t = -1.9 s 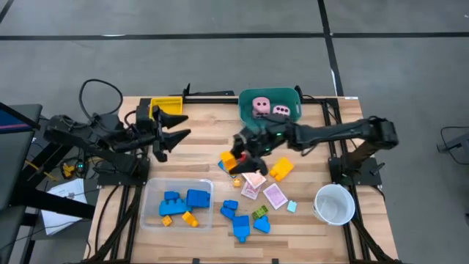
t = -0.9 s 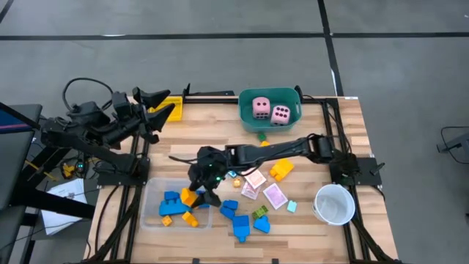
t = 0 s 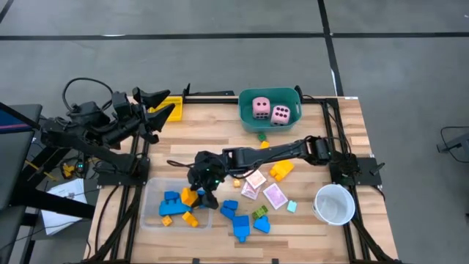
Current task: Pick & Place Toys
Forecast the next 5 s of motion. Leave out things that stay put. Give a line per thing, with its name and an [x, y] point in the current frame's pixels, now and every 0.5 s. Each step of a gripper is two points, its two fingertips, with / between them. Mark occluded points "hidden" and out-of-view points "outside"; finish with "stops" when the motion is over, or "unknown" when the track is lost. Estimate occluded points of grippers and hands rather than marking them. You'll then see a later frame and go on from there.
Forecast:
orange toy block: [189, 197] [198, 214] stops
robot's left gripper: [171, 91]/[174, 103] [171, 91]/[175, 104] [172, 93]/[175, 106] [168, 113]/[168, 128] [163, 150]/[161, 162] [153, 146]/[154, 159] stops
robot's right gripper: [191, 206]/[189, 194] [190, 204]/[189, 190] [186, 191]/[188, 180] [193, 169]/[196, 157] [202, 169]/[206, 157] [221, 186]/[225, 171] [246, 174]/[251, 159] [274, 173]/[281, 159] [286, 172]/[294, 160] [285, 175]/[289, 160] [289, 173]/[281, 159]

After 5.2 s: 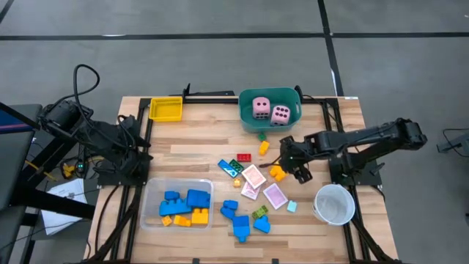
large orange toy block: [281, 169] [281, 169] [281, 169] [282, 169] [282, 169] [282, 169] [282, 169] [273, 164] [244, 146] [236, 126] [236, 122]
robot's left gripper: [152, 147]/[154, 158] [152, 147]/[155, 158] [152, 147]/[155, 158] [152, 148]/[155, 159] [152, 148]/[155, 159] [153, 148]/[156, 159] [154, 150]/[157, 160] [157, 151]/[160, 161] [177, 153]/[181, 163] [205, 146]/[211, 154] [227, 133]/[235, 138]
robot's right gripper: [288, 171]/[281, 156] [284, 168]/[276, 154] [282, 171]/[277, 154] [286, 176]/[275, 159] [292, 177]/[279, 163] [289, 176]/[277, 162] [287, 175]/[278, 163] [276, 171]/[271, 159] [246, 154]/[244, 139] [234, 134]/[235, 116] [234, 129]/[237, 112]

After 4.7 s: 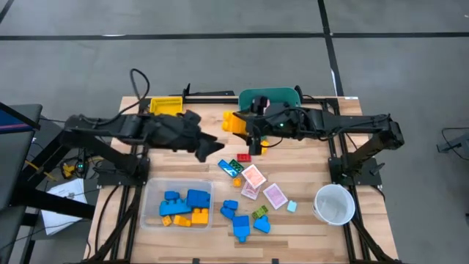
large orange toy block: [235, 123] [236, 120] [237, 119] [236, 119] [234, 120] [228, 142] [200, 170] [175, 195] [163, 204] stops
robot's left gripper: [218, 139]/[225, 145] [233, 128]/[240, 133] [233, 119]/[241, 122] [234, 119]/[238, 120] [233, 122]/[237, 123] [224, 143]/[227, 145] [201, 171]/[205, 174] [169, 191]/[173, 196] [156, 201]/[161, 204] [155, 198]/[162, 199] [156, 196]/[163, 197]
robot's right gripper: [234, 132]/[236, 114] [235, 129]/[238, 111] [235, 128]/[238, 111] [234, 127]/[238, 108] [231, 132]/[236, 108] [238, 127]/[245, 103] [246, 119]/[255, 97] [248, 121]/[257, 100] stops

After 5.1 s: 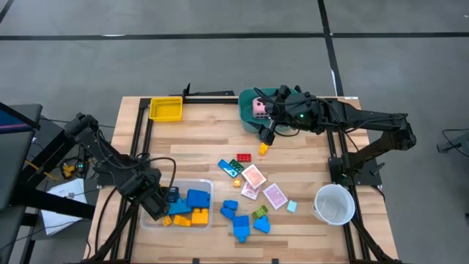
robot's left gripper: [157, 197]/[163, 197] [156, 197]/[165, 198] [156, 198]/[166, 198] [150, 193]/[160, 194] [154, 189]/[163, 189] [159, 182]/[165, 182] [149, 186]/[149, 186] [131, 197]/[131, 197] [135, 205]/[135, 205] [140, 206]/[140, 206] [133, 197]/[133, 197]

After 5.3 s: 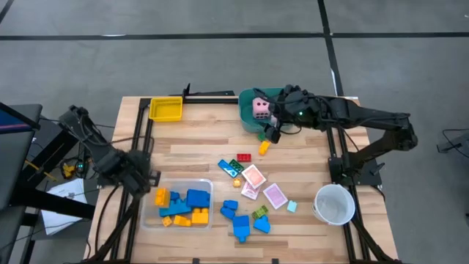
robot's left gripper: [141, 180]/[141, 180] [168, 155]/[168, 155] [210, 133]/[210, 133] [215, 129]/[215, 129] [215, 130]/[215, 130] [215, 130]/[215, 130] [215, 133]/[215, 133] [215, 134]/[215, 134] [215, 137]/[215, 137] stops
robot's right gripper: [256, 121]/[265, 101] [268, 118]/[279, 100] [275, 134]/[288, 120] [260, 159]/[272, 148] [256, 179]/[267, 167] [250, 179]/[261, 168] [247, 179]/[259, 169] [242, 177]/[254, 168] [242, 179]/[252, 170] [243, 169]/[252, 158] [260, 174]/[273, 168]

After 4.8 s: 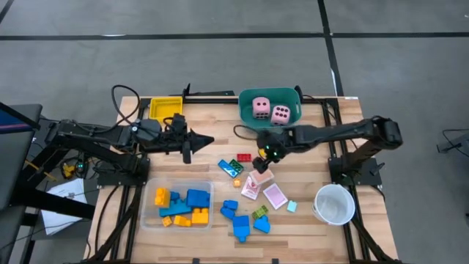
robot's right gripper: [254, 168]/[266, 158] [264, 174]/[277, 172] [262, 177]/[273, 171] [272, 186]/[278, 171] [271, 192]/[272, 173] [265, 189]/[268, 172] [264, 183]/[268, 166] [264, 184]/[267, 167] [262, 180]/[266, 166] [265, 173]/[266, 170] [260, 174]/[261, 171]

